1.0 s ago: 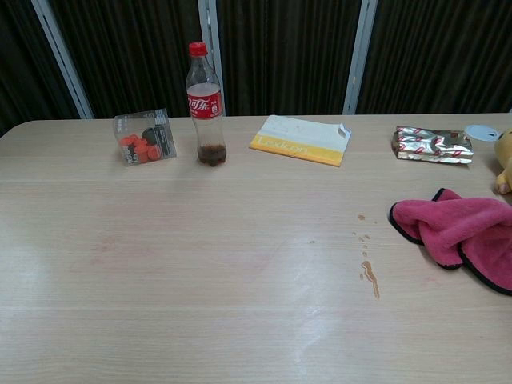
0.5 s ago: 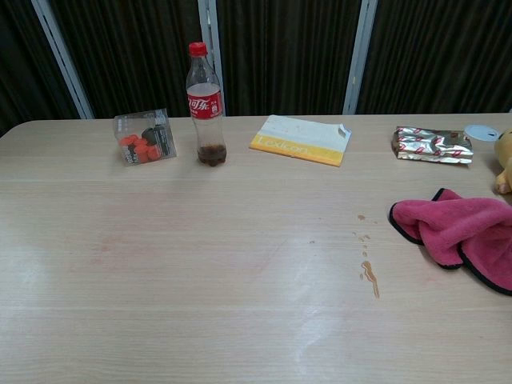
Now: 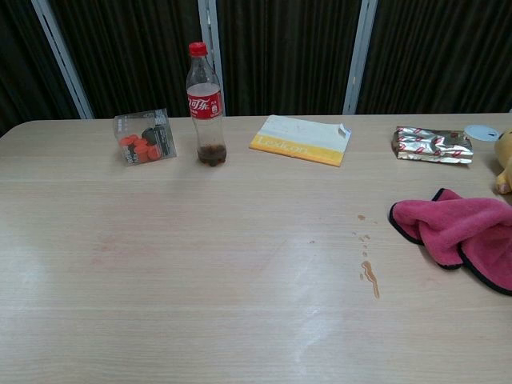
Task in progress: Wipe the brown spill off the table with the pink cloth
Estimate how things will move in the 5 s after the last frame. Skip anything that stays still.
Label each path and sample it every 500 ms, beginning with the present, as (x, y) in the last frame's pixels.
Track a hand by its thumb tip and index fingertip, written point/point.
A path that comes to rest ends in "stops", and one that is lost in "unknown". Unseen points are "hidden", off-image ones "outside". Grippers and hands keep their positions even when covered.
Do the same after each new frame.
pink cloth with black trim: (470, 237) (470, 237) (470, 237) (470, 237) (470, 237) (462, 242) (402, 270) (308, 318) (330, 291) (366, 247) (404, 218)
right robot hand: outside outside (510, 228)/(483, 166) (510, 240)/(482, 178) (496, 245)/(477, 196) (475, 237)/(469, 210) (414, 274)/(403, 242) (322, 334)/(310, 297) (349, 301)/(339, 270) (380, 250)/(374, 224) (418, 211)/(413, 186)

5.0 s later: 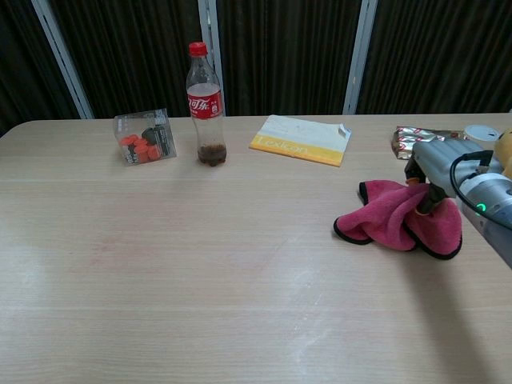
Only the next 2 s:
pink cloth with black trim: (404, 218) (461, 208) (488, 182) (502, 242) (502, 243)
right robot hand: (418, 211)/(413, 186) (482, 198)/(478, 172) outside outside outside

